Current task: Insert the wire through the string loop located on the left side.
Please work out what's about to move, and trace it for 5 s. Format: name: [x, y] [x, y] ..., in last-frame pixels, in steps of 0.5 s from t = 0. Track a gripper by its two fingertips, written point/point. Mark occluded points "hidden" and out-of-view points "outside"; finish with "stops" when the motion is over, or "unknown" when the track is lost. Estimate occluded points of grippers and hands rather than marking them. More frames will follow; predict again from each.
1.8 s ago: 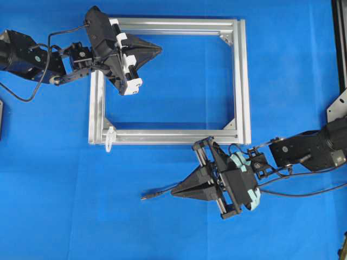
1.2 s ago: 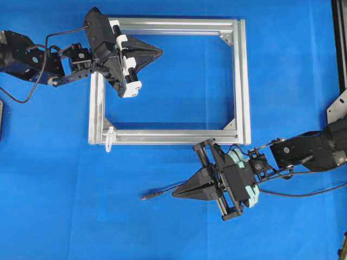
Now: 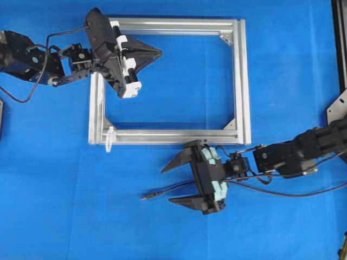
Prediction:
black wire with plug: [244, 187] [244, 187] [243, 186] [242, 184] [241, 183] [241, 183] [241, 183] [241, 183] [241, 183] [239, 168] [237, 153]
robot's right gripper: [172, 205]/[164, 169] [169, 201]/[164, 171] [167, 187]/[166, 187] [167, 188]/[167, 187] [166, 189]/[166, 188] [166, 189]/[166, 188] [166, 189]/[166, 188] [166, 189]/[166, 188] [166, 188]/[166, 188] [162, 161]/[162, 160] [161, 136]/[161, 136]

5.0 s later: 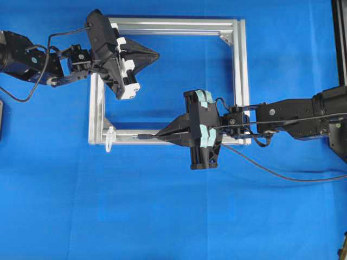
black wire with plug: [237, 153] [234, 154] [230, 156] [227, 157] [227, 157] [227, 157] [227, 157] [227, 157] [223, 158] [220, 159] [217, 160]
robot's right gripper: [161, 136]/[161, 135] [162, 135]/[162, 134] [144, 136]/[144, 136] [140, 136]/[140, 135] [141, 136]/[141, 135] [141, 136]/[141, 135] [141, 136]/[141, 136] [141, 136]/[141, 135] [142, 137]/[142, 137] [130, 138]/[130, 138] [119, 139]/[119, 138]

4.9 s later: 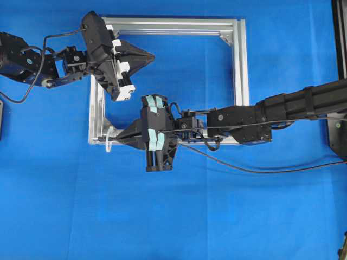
robot's left gripper: [154, 56]/[154, 58] [153, 56]/[154, 59] [143, 58]/[144, 60] [108, 68]/[109, 70] [87, 71]/[88, 74] [83, 112]/[83, 114] [78, 126]/[78, 129] [84, 109]/[79, 147] [95, 114]/[90, 150] [104, 121]/[100, 156] [104, 121]/[101, 155]

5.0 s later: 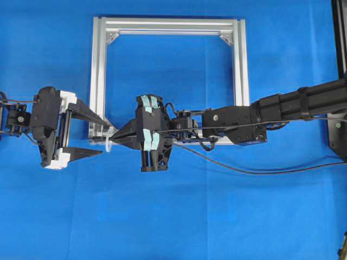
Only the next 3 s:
black wire with plug: [215, 162] [215, 162] [215, 162] [215, 162] [213, 162] [201, 165] [192, 169]
robot's left gripper: [104, 121]/[100, 155] [104, 127]/[101, 150] [104, 136]/[103, 141] [104, 136]/[103, 141] [97, 136]/[97, 141] [72, 132]/[71, 138] [54, 129]/[53, 135]
robot's right gripper: [115, 138]/[115, 138] [115, 139]/[116, 138] [117, 139]/[117, 138] [118, 147]/[118, 131] [117, 159]/[119, 122] stops

